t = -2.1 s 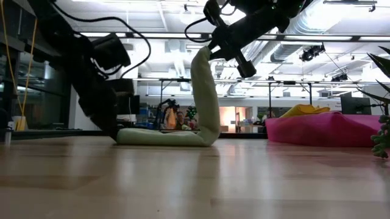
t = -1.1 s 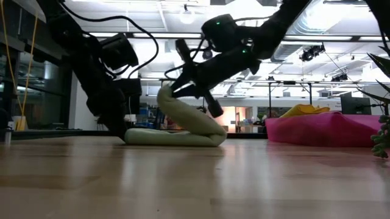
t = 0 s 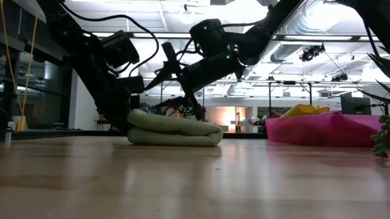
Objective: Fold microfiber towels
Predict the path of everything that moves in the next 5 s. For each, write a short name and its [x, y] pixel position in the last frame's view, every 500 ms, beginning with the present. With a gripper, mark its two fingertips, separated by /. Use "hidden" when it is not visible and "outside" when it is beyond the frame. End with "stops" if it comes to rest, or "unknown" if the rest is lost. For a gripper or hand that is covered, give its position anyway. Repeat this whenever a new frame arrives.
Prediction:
light green microfiber towel: [174, 130] [174, 131] [174, 131] [173, 133] [174, 134] [181, 133] [186, 133] stops
robot's left gripper: [135, 139]/[135, 139] [128, 131]/[128, 131] [134, 105]/[134, 105] [159, 109]/[159, 109] [155, 140]/[155, 140] [166, 131]/[166, 131] [164, 121]/[164, 121] [167, 107]/[167, 107] [175, 143]/[175, 143] [175, 147]/[175, 147] [175, 148]/[175, 148]
robot's right gripper: [146, 89]/[153, 104] [184, 91]/[197, 104] [196, 100]/[208, 110] [203, 121]/[204, 122] [207, 129]/[207, 129] [211, 134]/[211, 134] [227, 118]/[227, 118] [200, 106]/[207, 114] [187, 121]/[203, 137] [180, 126]/[197, 142] [196, 124]/[213, 137]

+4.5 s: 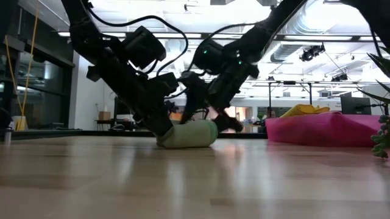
light green microfiber towel: [186, 134] [186, 134] [186, 134] [186, 134] [195, 128] [234, 101] [295, 75] [319, 90] [335, 103] [320, 104] [299, 105]
pink plastic bin: [329, 130] [329, 130] [329, 130] [329, 130] [329, 130] [329, 130] [329, 130] [329, 130] [329, 130] [326, 130] [313, 130]
yellow microfiber towel: [303, 119] [303, 119] [303, 119] [303, 119] [303, 119] [303, 119] [303, 119] [303, 119] [303, 119] [298, 119] [280, 115]
robot's left gripper: [175, 147]/[175, 147] [175, 148]/[175, 148] [176, 148]/[176, 148] [176, 147]/[176, 147] [176, 145]/[176, 145] [170, 63]/[170, 63] [167, 36]/[167, 36] [167, 38]/[167, 38] [167, 38]/[167, 38] [167, 38]/[167, 38] [163, 45]/[163, 45]
robot's right gripper: [180, 126]/[197, 142] [196, 124]/[213, 137] [182, 128]/[200, 144] [173, 134]/[192, 151] [187, 143]/[188, 144] [224, 91]/[224, 91] [295, 70]/[295, 70] [317, 82]/[317, 82] [333, 102]/[333, 102] [311, 105]/[311, 105] [290, 109]/[290, 109]

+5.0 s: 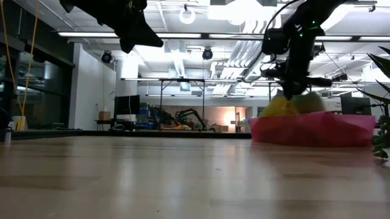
light green microfiber towel: [299, 105] [285, 106] [317, 108] [294, 89] [271, 71] [269, 76] [280, 97] [281, 109] [275, 115] stops
pink plastic bin: [313, 130] [281, 130] [289, 130] [283, 130] [276, 130] [274, 130] [274, 130] [272, 130] stops
yellow microfiber towel: [280, 115] [257, 115] [261, 115] [253, 115] [244, 114] [240, 114] [241, 114] [240, 114] stops
robot's right gripper: [290, 109]/[290, 109] [277, 107]/[277, 107] [317, 110]/[317, 110] [292, 105]/[292, 105] [259, 65]/[259, 65] [266, 61]/[266, 61] [276, 88]/[276, 88] [270, 90]/[270, 90] [272, 114]/[272, 114] [272, 111]/[275, 118] [269, 104]/[274, 116]

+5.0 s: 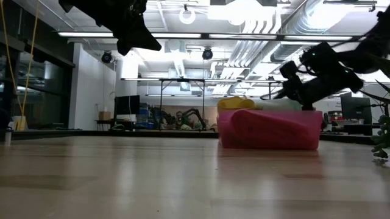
robot's left gripper: [161, 49]/[161, 49] [160, 49]/[160, 49] [160, 49]/[160, 49] [160, 49]/[160, 49] [160, 49]/[160, 49] [160, 49]/[160, 49] [161, 49]/[161, 49] [148, 6]/[148, 6] outside outside [98, 16]/[98, 16]
robot's right gripper: [269, 104]/[274, 116] [271, 102]/[279, 109] [272, 90]/[279, 95] [280, 102]/[281, 103] [270, 121]/[270, 121] [271, 123]/[271, 123] [247, 76]/[247, 76] [222, 28]/[222, 28] [230, 6]/[230, 6] outside outside

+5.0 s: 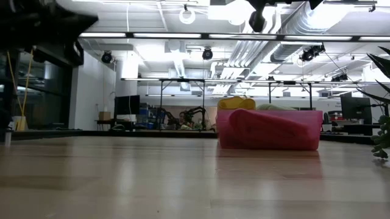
robot's left gripper: [98, 16]/[98, 16] [102, 47]/[102, 47] stops
robot's right gripper: outside outside outside outside [312, 25]/[312, 25] [304, 57]/[304, 57] stops

